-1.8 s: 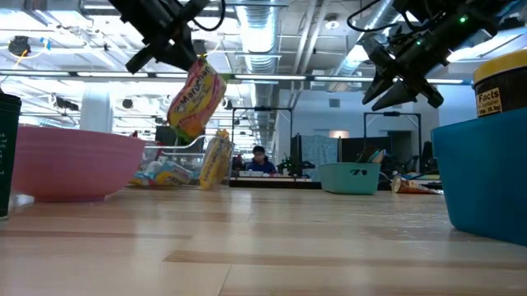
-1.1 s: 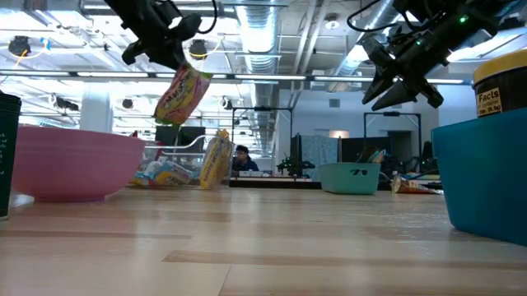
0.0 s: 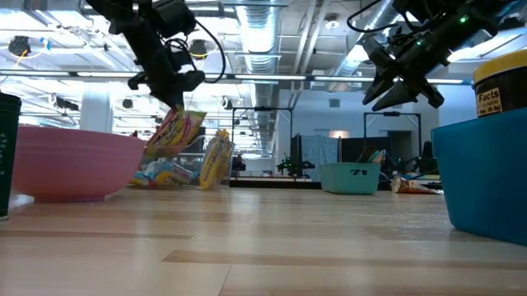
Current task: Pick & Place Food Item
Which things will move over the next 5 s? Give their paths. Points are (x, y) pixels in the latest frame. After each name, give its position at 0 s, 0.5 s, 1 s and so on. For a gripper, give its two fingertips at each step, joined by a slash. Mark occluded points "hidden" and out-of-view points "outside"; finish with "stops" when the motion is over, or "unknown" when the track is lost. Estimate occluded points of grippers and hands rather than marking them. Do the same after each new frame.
pink and yellow ramen packet: (175, 134) (172, 142) (172, 145) (171, 156) (170, 164) stops
robot's left gripper: (183, 112)/(183, 112) (181, 124)/(181, 124) (181, 128)/(181, 128) (180, 129)/(184, 129) (177, 127)/(190, 126) (189, 110)/(200, 105) (211, 62)/(217, 52) outside outside outside outside

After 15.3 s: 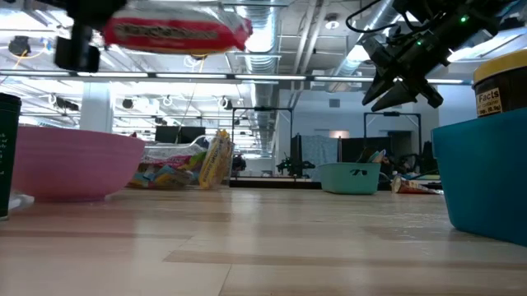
red and white ramen packet: (175, 27) (190, 54) (201, 81) (191, 106) (178, 118) (167, 135) (173, 138) (179, 141) (181, 144) stops
robot's left gripper: (162, 12)/(162, 12) (189, 36)/(189, 36) (184, 68)/(184, 68) (178, 91)/(178, 91) (168, 101)/(168, 101) (161, 121)/(161, 121) (172, 123)/(172, 123) (169, 126)/(171, 123) (168, 124)/(176, 113) (174, 102)/(180, 92) (192, 74)/(193, 71)

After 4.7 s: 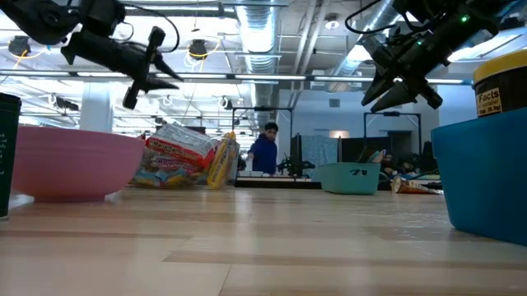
robot's left gripper: (180, 88)/(184, 81) (197, 68)/(197, 68) (205, 49)/(205, 49) outside outside outside stops
robot's right gripper: (362, 105)/(370, 111) (363, 105)/(370, 111) (363, 105)/(371, 111) (363, 106)/(371, 111) (371, 106)/(379, 110) (391, 128)/(400, 130) (386, 154)/(395, 153) (394, 172)/(402, 170) (396, 182)/(405, 179) (400, 178)/(402, 177) (396, 174)/(396, 174)

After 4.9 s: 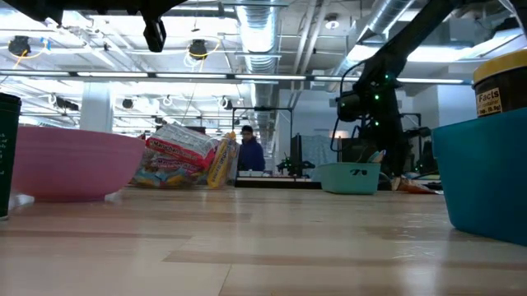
orange snack bar: (413, 186) (401, 159) (384, 124) (352, 84) (317, 44) (284, 2) hidden hidden hidden hidden hidden
robot's left gripper: outside outside outside outside (220, 18)/(220, 18) (231, 6)/(231, 0) (239, 11)/outside (238, 6)/outside (236, 0)/outside outside outside
robot's right gripper: (398, 176)/(398, 176) (396, 147)/(396, 147) (389, 102)/(389, 102) (366, 62)/(366, 62) (336, 18)/(336, 18) outside outside outside outside outside outside

